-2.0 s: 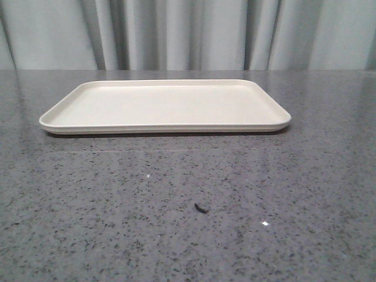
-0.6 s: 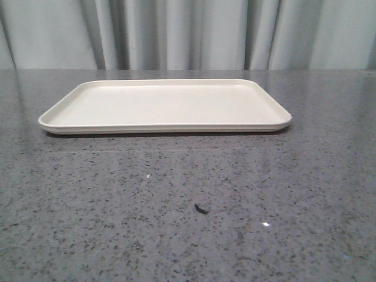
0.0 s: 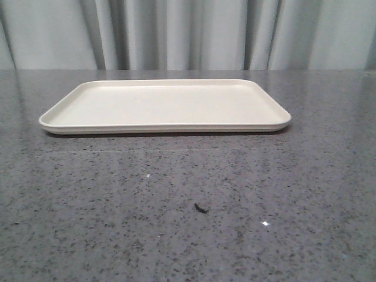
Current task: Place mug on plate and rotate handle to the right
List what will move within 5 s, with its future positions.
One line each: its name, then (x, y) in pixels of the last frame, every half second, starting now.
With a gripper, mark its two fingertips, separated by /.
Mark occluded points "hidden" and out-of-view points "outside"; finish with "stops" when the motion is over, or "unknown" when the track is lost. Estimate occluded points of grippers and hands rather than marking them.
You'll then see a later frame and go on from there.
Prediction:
white smiley mug with black handle: hidden hidden hidden hidden hidden hidden hidden (33, 21) (98, 28) (144, 46) (145, 62)
left gripper: outside outside outside outside outside outside outside outside (95, 36)/(102, 27) (99, 47)/(106, 39) (103, 61)/(110, 52)

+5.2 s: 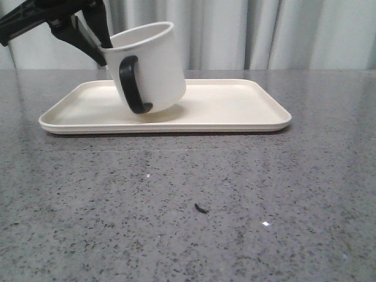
white smiley mug with black handle: (145, 68) (144, 74) (143, 80) (143, 82) (143, 82) (143, 82) (143, 82) (143, 82) (143, 82) (146, 80) (160, 72)
right gripper: outside outside outside outside outside outside (203, 3)/(251, 6) (195, 19)/(234, 22) (181, 45)/(204, 48) (170, 64)/(180, 67) (174, 53)/(182, 55)

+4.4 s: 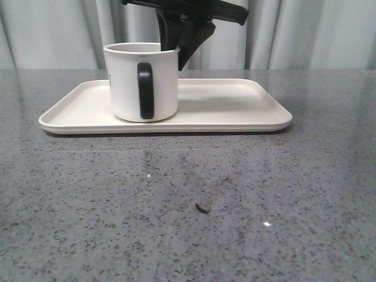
white smiley mug with black handle: (143, 82) (157, 73) (172, 65) (177, 65) (169, 70) (169, 77) (165, 79) (147, 84) stops
right gripper: (170, 66)/(180, 69) (173, 55)/(181, 57) (176, 44)/(183, 45) (170, 43)/(175, 43) (157, 47)/(162, 47) (158, 54)/(163, 53) (160, 47)/(165, 43) (159, 15)/(164, 11) outside outside outside

